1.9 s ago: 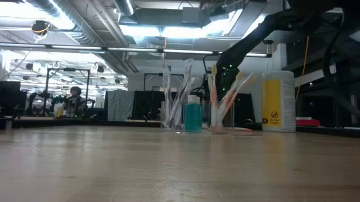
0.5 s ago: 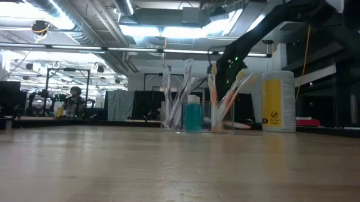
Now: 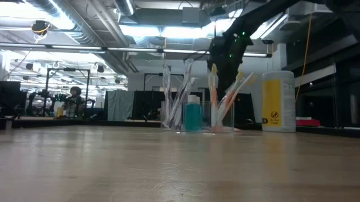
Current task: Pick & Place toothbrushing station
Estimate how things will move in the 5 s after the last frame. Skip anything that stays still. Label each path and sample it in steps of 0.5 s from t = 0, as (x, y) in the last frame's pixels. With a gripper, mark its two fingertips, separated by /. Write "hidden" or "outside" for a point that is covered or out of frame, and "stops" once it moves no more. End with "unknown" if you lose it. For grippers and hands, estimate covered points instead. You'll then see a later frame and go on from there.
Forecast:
orange wrapped toothbrush: (220, 129) (220, 130) (220, 130) (221, 130) (221, 130) (222, 123) (224, 91) (243, 20) hidden hidden hidden
robot's right gripper: (219, 96)/(219, 96) (215, 103)/(217, 105) (214, 120)/(217, 121) (223, 128)/(226, 129) (226, 134)/(229, 134) (227, 131)/(228, 131) (223, 89)/(223, 89) (225, 5)/(225, 6) outside outside outside

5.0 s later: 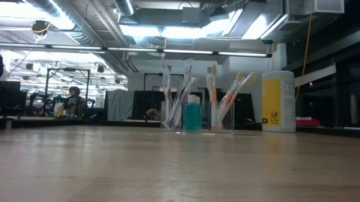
robot's left gripper: outside outside outside outside outside outside outside outside (218, 38)/(218, 37) (218, 58)/(219, 58) (223, 75)/(224, 75)

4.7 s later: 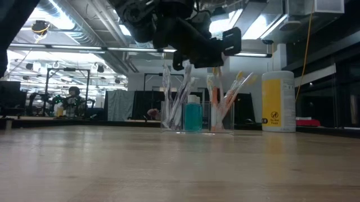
orange wrapped toothbrush: (221, 90) (221, 94) (222, 97) (221, 97) (221, 97) (221, 97) (221, 97) (221, 97) (221, 97) (221, 97) (218, 98)
robot's left gripper: (219, 64)/(220, 64) (222, 76)/(223, 76) (223, 70)/(231, 69) (216, 25)/(226, 24) (216, 84)/(216, 84) (234, 99)/(235, 99) (231, 101)/(231, 101) (231, 100)/(231, 100) (233, 109)/(233, 109) (233, 107)/(234, 107) (232, 104)/(232, 104)

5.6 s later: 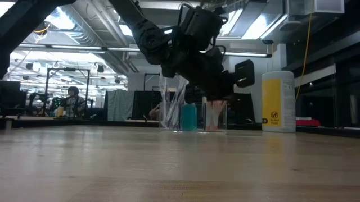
robot's left gripper: (233, 97)/(233, 97) (286, 32)/(286, 31) outside outside (129, 6)/(129, 6) (127, 15)/(127, 15) (100, 39)/(100, 39) (98, 46)/(98, 46) (97, 42)/(97, 42) (95, 44)/(95, 44) (96, 49)/(96, 49)
robot's right gripper: outside outside outside outside outside outside/(318, 1) (318, 29)/(307, 36) (319, 39)/(309, 44) (311, 34)/(304, 38) (303, 47)/(298, 50) (315, 29)/(307, 34)

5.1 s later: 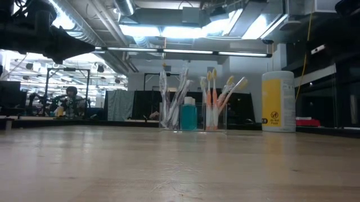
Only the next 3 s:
robot's right gripper: (321, 25)/(312, 31) (347, 29)/(334, 34) (304, 46)/(298, 50) (299, 49)/(293, 53) stops

